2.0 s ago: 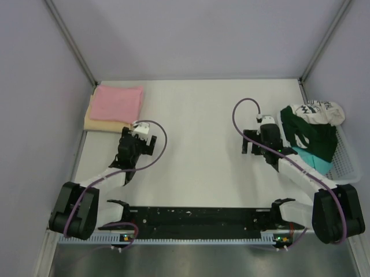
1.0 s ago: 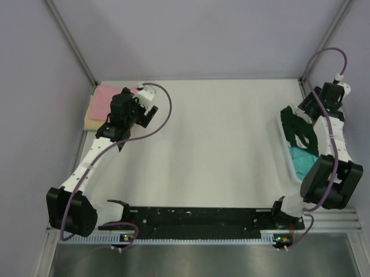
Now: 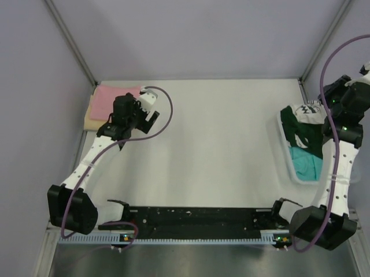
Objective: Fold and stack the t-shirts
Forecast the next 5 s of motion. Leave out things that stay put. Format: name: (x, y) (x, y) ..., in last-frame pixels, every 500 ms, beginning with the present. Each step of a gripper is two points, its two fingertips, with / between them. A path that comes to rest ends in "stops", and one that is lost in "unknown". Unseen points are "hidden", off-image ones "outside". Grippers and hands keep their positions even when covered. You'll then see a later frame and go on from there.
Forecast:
white t-shirt with dark green sleeves: (313, 128) (313, 128) (307, 122) (278, 93) (201, 115) (191, 140) (198, 145) (198, 145) (198, 145) (198, 144) (206, 134)
robot's left gripper: (133, 109)/(150, 121) (133, 109)/(150, 121) (134, 109)/(151, 121) (131, 108)/(148, 119) (106, 106)/(126, 113) (110, 108)/(129, 116) (139, 143)/(146, 154) (148, 158)/(153, 170) (158, 159)/(161, 172) (163, 158)/(166, 169) (159, 147)/(159, 147)
robot's right gripper: (325, 87)/(330, 90) (293, 126)/(302, 134) (302, 123)/(302, 124) (291, 26)/(292, 26) (214, 45)/(214, 45) (245, 102)/(257, 104) (196, 138)/(205, 128) (187, 136)/(194, 127) (184, 139)/(189, 132) (194, 122)/(194, 122) (244, 79)/(244, 79)

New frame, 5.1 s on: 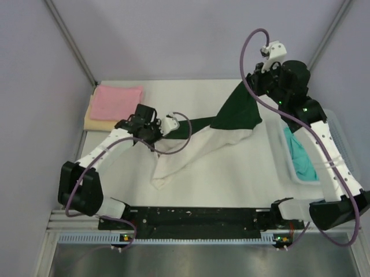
white t-shirt with dark green sleeves: (207, 133) (200, 139) (193, 149) (185, 144) (184, 141) (184, 140) (196, 131) (215, 118) (202, 130) (201, 102) (219, 67)
robot's left gripper: (157, 141)/(157, 141) (127, 98)/(127, 98) (121, 106)/(121, 106) (136, 90)/(142, 97) (183, 170)/(182, 183) (181, 181)/(180, 196) (160, 138)/(160, 138) (88, 75)/(88, 75) (101, 80)/(101, 80) (116, 40)/(116, 40) (121, 58)/(121, 58)
robot's right gripper: (249, 77)/(249, 77) (285, 60)/(286, 60) (291, 85)/(292, 84) (266, 103)/(267, 102) (264, 108)/(265, 108) (265, 112)/(265, 111) (283, 100)/(284, 100) (348, 74)/(349, 74) (320, 62)/(321, 61) (292, 27)/(293, 27) (322, 47)/(323, 47)

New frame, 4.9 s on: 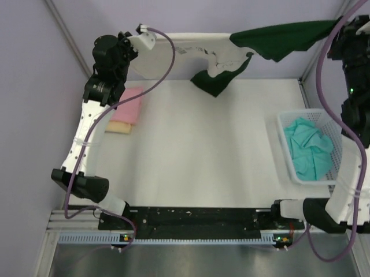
white t-shirt with dark green sleeves: (224, 53) (198, 120) (197, 131) (200, 127) (197, 122) (197, 122) (197, 121) (197, 121) (197, 125) (197, 146) (196, 156)
robot's left gripper: (115, 40)/(115, 40) (135, 139)/(135, 139) (133, 170)/(133, 170) (135, 138)/(135, 138) (133, 132)/(133, 132) (129, 130)/(132, 134) (133, 124)/(137, 130) (134, 144)/(137, 152) (133, 149)/(133, 149) (129, 171)/(129, 171) (123, 180)/(125, 185)
robot's right gripper: (337, 20)/(338, 20) (255, 170)/(255, 169) (258, 171)/(258, 170) (249, 118)/(249, 118) (242, 96)/(243, 96) (235, 94)/(241, 84) (247, 111)/(260, 110) (248, 145)/(261, 148) (256, 154)/(257, 155) (260, 173)/(261, 173) (261, 179)/(272, 186)

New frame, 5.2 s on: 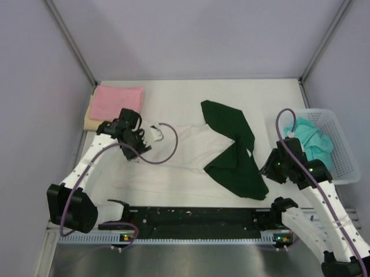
robot's left gripper: (133, 152)/(136, 159) (217, 159)/(218, 167) (237, 165)/(237, 173) (232, 158)/(233, 166) (228, 157)/(229, 158) (220, 142)/(220, 142) (205, 132)/(208, 136) (170, 127)/(174, 136) (130, 183)/(131, 193) (131, 186)/(132, 187) (129, 191)/(129, 191)
robot's right gripper: (261, 172)/(267, 175) (253, 179)/(253, 180) (252, 177)/(252, 177) (252, 177)/(253, 177) (252, 177)/(253, 177) (253, 177)/(253, 177) (253, 177)/(253, 177) (252, 150)/(257, 153) (244, 175)/(253, 180) (246, 188)/(254, 196) (251, 194)/(252, 195)

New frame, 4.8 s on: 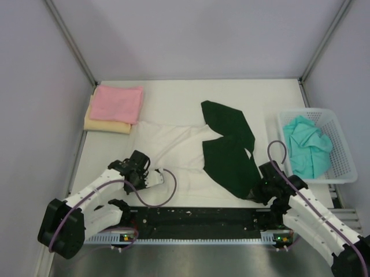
white t-shirt with dark green sleeves: (195, 159) (195, 164) (195, 165) (195, 165) (195, 165) (195, 165) (195, 168) (192, 179) (191, 182) stops
robot's left gripper: (131, 188)/(131, 188) (128, 190)/(129, 195) (134, 140)/(137, 151) (143, 121)/(147, 131) (142, 125)/(145, 133) (144, 135)/(144, 135) (136, 139)/(136, 139) (128, 167)/(128, 167) (127, 156)/(127, 156) (120, 176)/(122, 184) (160, 137)/(162, 142)
robot's right gripper: (248, 197)/(248, 198) (254, 192)/(260, 198) (241, 147)/(259, 153) (235, 112)/(249, 113) (228, 118)/(236, 118) (230, 124)/(230, 124) (239, 132)/(240, 132) (245, 173)/(246, 173) (247, 175)/(248, 175) (244, 180)/(252, 181) (250, 158)/(258, 160)

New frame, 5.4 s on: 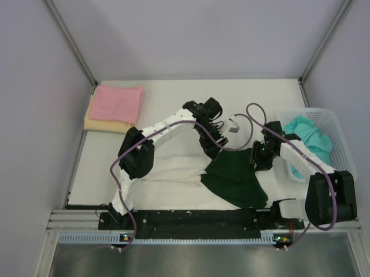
robot's left gripper: (212, 152)/(215, 160) (216, 162)/(217, 164) (210, 171)/(210, 171) (202, 182)/(203, 186) (216, 164)/(218, 171) (217, 172)/(218, 174) (216, 172)/(216, 172) (211, 178)/(211, 178) (211, 177)/(211, 177) (209, 176)/(209, 176) (206, 172)/(206, 172)
robot's right gripper: (248, 167)/(255, 169) (249, 166)/(250, 166) (247, 175)/(247, 175) (243, 181)/(247, 181) (248, 165)/(255, 168) (250, 171)/(250, 171) (251, 171)/(251, 171) (249, 177)/(254, 181) (240, 178)/(247, 185) (242, 180)/(243, 180) (240, 191)/(240, 191)

